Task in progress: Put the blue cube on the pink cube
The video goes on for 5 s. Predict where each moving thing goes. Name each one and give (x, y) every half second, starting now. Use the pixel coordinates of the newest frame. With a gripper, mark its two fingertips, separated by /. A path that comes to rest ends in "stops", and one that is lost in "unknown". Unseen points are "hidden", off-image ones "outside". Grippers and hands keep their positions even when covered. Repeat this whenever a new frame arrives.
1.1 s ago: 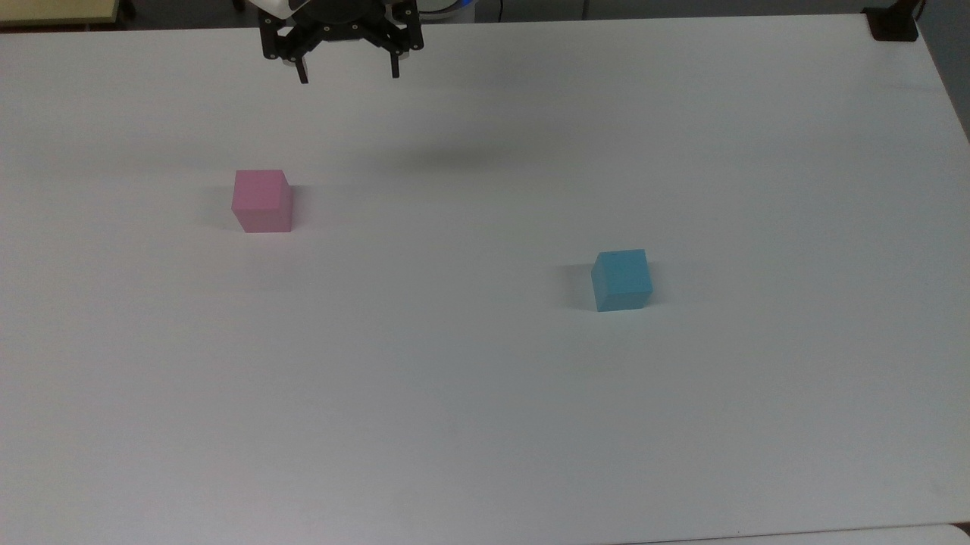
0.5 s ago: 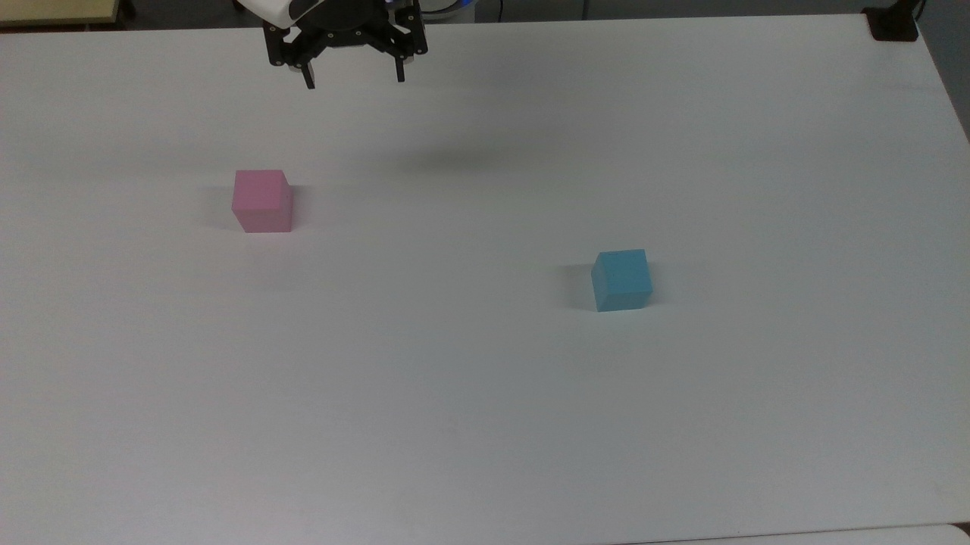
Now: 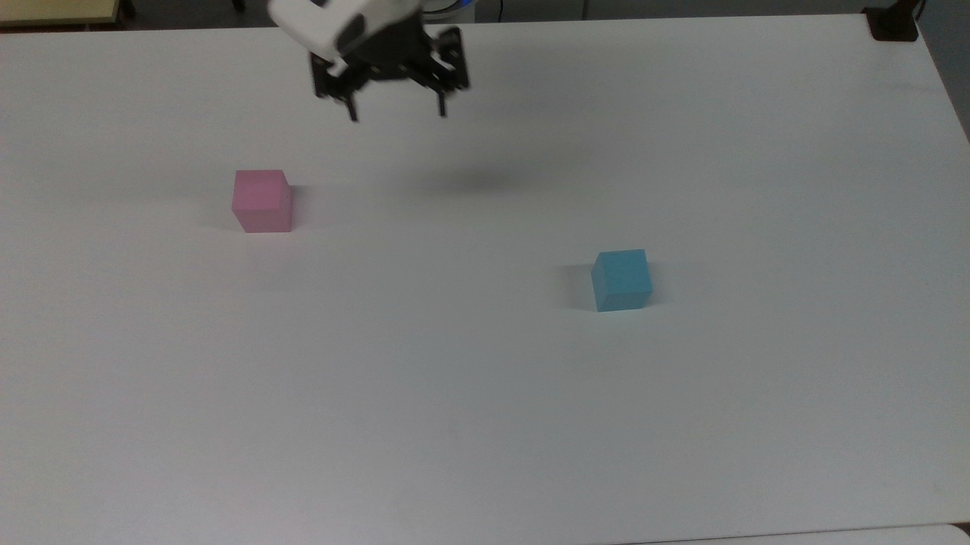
blue cube: (621, 280) (621, 280) (621, 280) (621, 280) (625, 275) (526, 215) (312, 164) (251, 163) stops
gripper: (355, 113)/(436, 108) (514, 207)/(587, 202) (594, 238)/(664, 233) (597, 282)/(661, 277) (621, 291)/(661, 290) (503, 216)/(550, 215) (287, 167)/(336, 167) (225, 171)/(270, 174) (227, 173)/(271, 175) (217, 169)/(280, 173) (202, 155)/(275, 160)

